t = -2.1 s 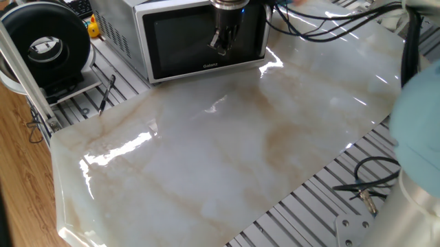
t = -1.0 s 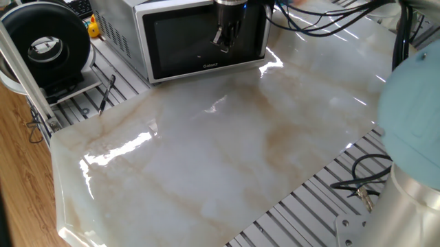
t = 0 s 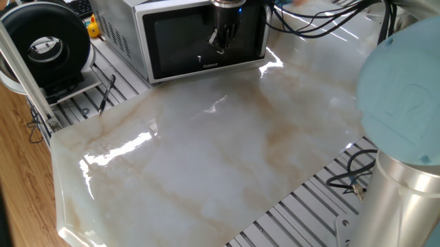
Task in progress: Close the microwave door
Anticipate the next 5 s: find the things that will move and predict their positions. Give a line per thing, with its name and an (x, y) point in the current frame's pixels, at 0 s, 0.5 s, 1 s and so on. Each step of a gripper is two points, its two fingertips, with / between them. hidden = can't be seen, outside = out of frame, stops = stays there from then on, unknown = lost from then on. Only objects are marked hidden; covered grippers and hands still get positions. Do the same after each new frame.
black robot gripper: (220, 54)/(223, 51) (222, 51)/(226, 49) (224, 48)/(227, 46) (226, 48)/(229, 47) (227, 49)/(230, 48) (226, 48)/(230, 46) (223, 48)/(227, 47) (222, 49)/(225, 47) (219, 47)/(222, 45) (217, 42)/(221, 41) (218, 40)/(222, 39)

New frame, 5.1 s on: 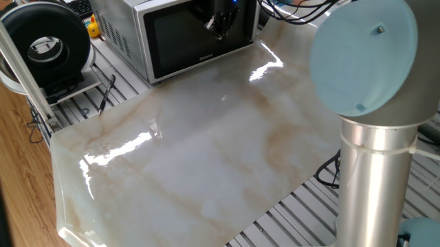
black robot gripper: (219, 40)/(222, 38) (216, 39)/(219, 38) (216, 38)/(219, 36) (212, 36)/(216, 35) (211, 36)/(214, 34) (210, 35)/(213, 34) (208, 34)/(211, 33) (208, 34)/(212, 33) (210, 37)/(213, 36) (214, 47)/(218, 45) (214, 56)/(217, 55)

